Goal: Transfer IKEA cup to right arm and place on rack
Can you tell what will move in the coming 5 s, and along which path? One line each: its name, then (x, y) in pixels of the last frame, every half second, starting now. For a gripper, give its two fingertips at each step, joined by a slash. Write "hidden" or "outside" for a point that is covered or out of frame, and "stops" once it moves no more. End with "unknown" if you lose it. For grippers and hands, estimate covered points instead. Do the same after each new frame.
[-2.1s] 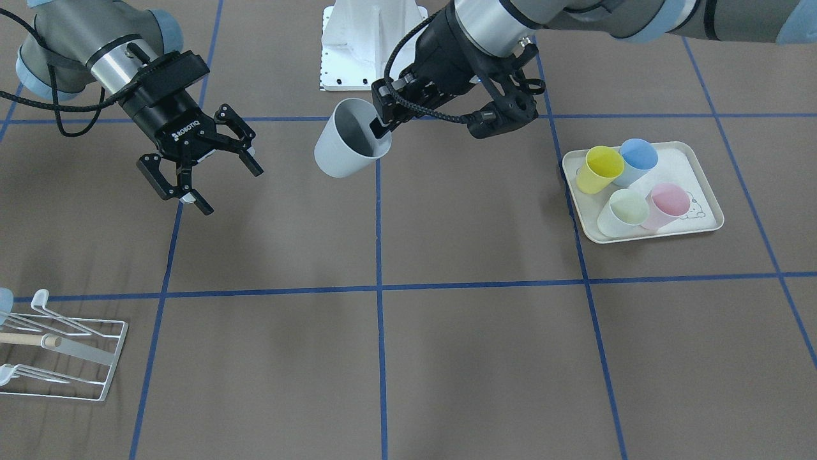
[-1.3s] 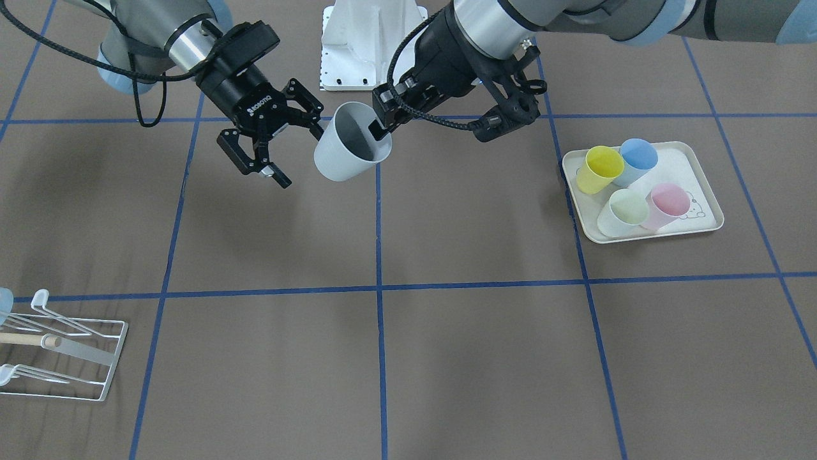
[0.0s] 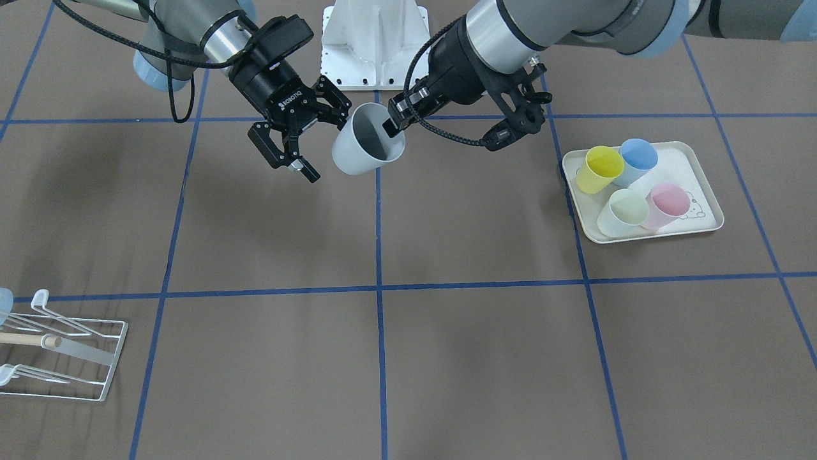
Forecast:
grey cup: (366, 139) (363, 137) (362, 130) (365, 116) (366, 111) (367, 105) (365, 102) (361, 100) stops
robot's left gripper: (389, 129)/(388, 130) (386, 128)/(385, 129) (383, 124)/(382, 125) (391, 106)/(390, 106) (394, 96)/(393, 97) (392, 97)/(391, 97) (390, 96)/(389, 96) (387, 94)/(386, 95) (382, 92)/(380, 93) stops
robot's right gripper: (356, 145)/(319, 178) (358, 141)/(321, 175) (362, 138)/(325, 172) (355, 129)/(318, 163) (354, 116)/(317, 152) (357, 112)/(320, 148) (360, 111)/(324, 147) (364, 109)/(327, 145) (365, 106)/(328, 142) (366, 107)/(331, 141) (365, 112)/(337, 139)

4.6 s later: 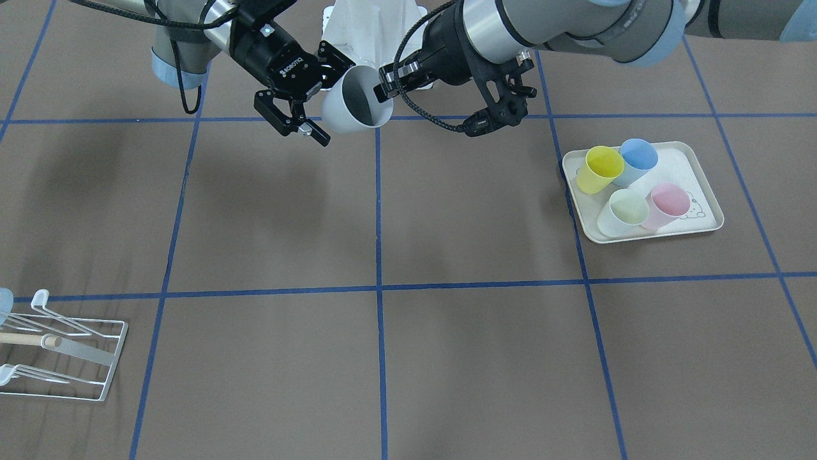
grey cup: (356, 100) (355, 100) (355, 101) (352, 106) (335, 133) (256, 216) (145, 251) (25, 266) hidden hidden hidden
robot's left gripper: (379, 95)/(378, 95) (379, 95)/(378, 95) (383, 91)/(370, 94) (415, 87)/(369, 96) (437, 111)/(393, 122) (475, 164)/(434, 178) (517, 185)/(471, 194) (547, 178)/(500, 181) (550, 169)/(504, 172) (552, 163)/(506, 165) (550, 161)/(504, 164)
robot's right gripper: (366, 108)/(332, 141) (365, 112)/(338, 139) (365, 113)/(339, 139) (360, 118)/(334, 144) (331, 164)/(303, 185) (265, 222)/(230, 239) (158, 251)/(115, 266) (1, 254)/outside outside outside outside

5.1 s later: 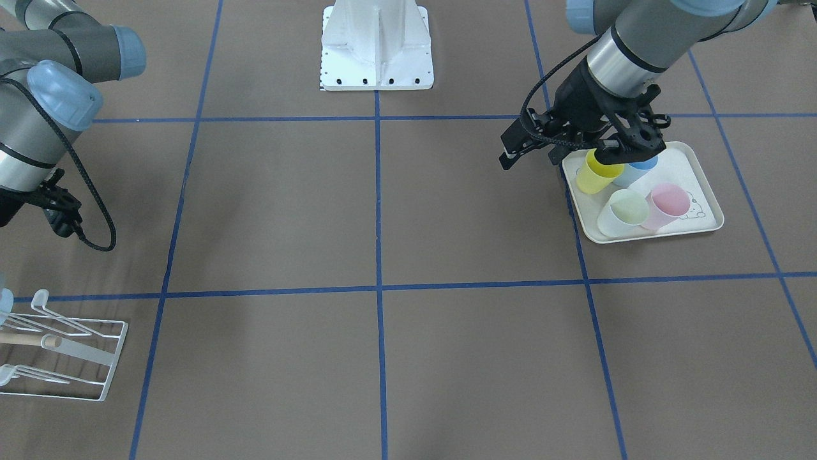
grey cup: hidden hidden (3, 292) (6, 295) (8, 302) (8, 305) (14, 306) (20, 307) stops
robot's left gripper: (549, 161)/(504, 164) (548, 160)/(503, 163) (548, 160)/(503, 163) (548, 160)/(502, 163) (546, 160)/(501, 162) (546, 160)/(500, 162) (546, 160)/(500, 162) (546, 160)/(500, 162) (547, 160)/(502, 163) (579, 169)/(530, 173) (645, 164)/(593, 163)
robot's right gripper: outside outside outside outside outside outside outside outside outside (84, 250)/(28, 275) (155, 239)/(88, 261)

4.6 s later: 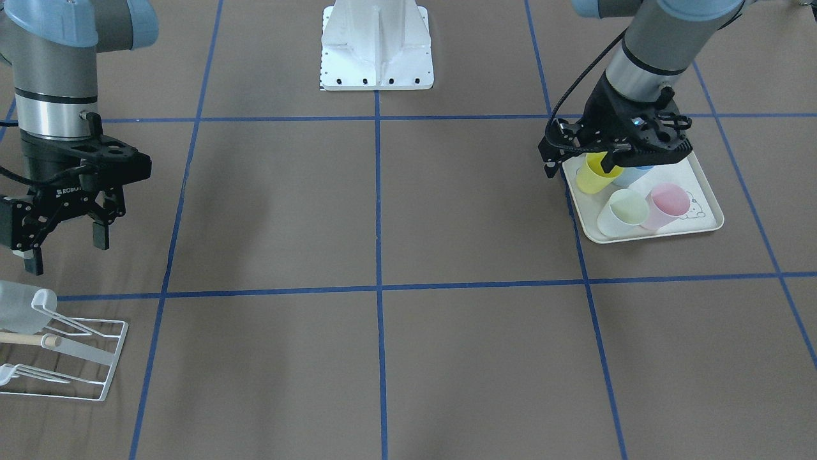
pink cup: (664, 207) (664, 207) (664, 207) (664, 207) (664, 207) (664, 207) (664, 207) (666, 203) (671, 192) (677, 181) (672, 170)
robot's left gripper: (592, 170)/(541, 173) (652, 165)/(601, 163) (685, 179)/(638, 173) (716, 196)/(671, 192) (714, 200)/(671, 198) (706, 196)/(665, 194) (703, 197)/(666, 195) (687, 198)/(674, 197) (678, 194)/(678, 194) (691, 181)/(690, 181) (703, 155)/(702, 155)
robot's right gripper: (99, 249)/(39, 273) (164, 237)/(97, 259) (195, 228)/(131, 251) (203, 227)/(140, 250) (204, 230)/(141, 253) (206, 230)/(143, 253) (208, 229)/(145, 252) (208, 230)/(146, 253) (210, 230)/(148, 253) (213, 229)/(152, 252) (220, 227)/(160, 250)

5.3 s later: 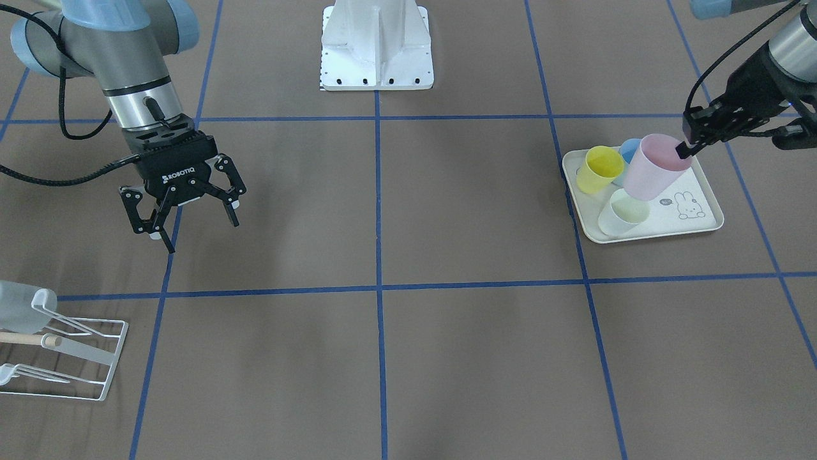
pink cup: (655, 167) (598, 165) (541, 163) (483, 161) (458, 150) (436, 139) (416, 127) (408, 121) (401, 117) (398, 121) (396, 126)
robot's left gripper: (688, 154)/(687, 154) (609, 142)/(608, 142) (537, 129)/(536, 129) (502, 140)/(502, 140) (484, 129)/(483, 129) (457, 115)/(456, 116) (433, 104)/(432, 104) (422, 96)/(422, 97) (419, 95)/(418, 96) (419, 95)/(418, 96) (434, 81)/(407, 102)
robot's right gripper: (233, 226)/(175, 250) (281, 217)/(230, 248) (359, 188)/(313, 221) (393, 164)/(350, 195) (408, 142)/(364, 171) (412, 132)/(369, 159) (413, 131)/(370, 158) (413, 130)/(371, 156) (413, 132)/(378, 154) (412, 135)/(382, 154) (409, 138)/(379, 157)

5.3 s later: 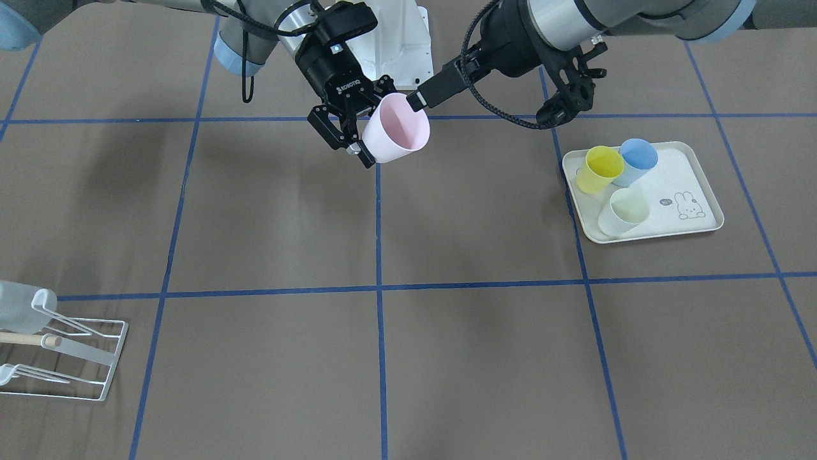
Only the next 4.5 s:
pink cup: (394, 129) (356, 169) (298, 203) (201, 225) (104, 247) (58, 261) (29, 272) (27, 279) (25, 285) (23, 291)
robot's left gripper: (447, 77)/(411, 102) (476, 121)/(439, 139) (521, 166)/(480, 179) (571, 171)/(523, 177) (580, 166)/(532, 171) (584, 159)/(537, 164) stops
robot's right gripper: (402, 148)/(373, 165) (359, 189)/(329, 201) (276, 218)/(248, 229) (174, 234)/(153, 248) (60, 240)/(59, 261) outside/(3, 276) outside outside outside outside

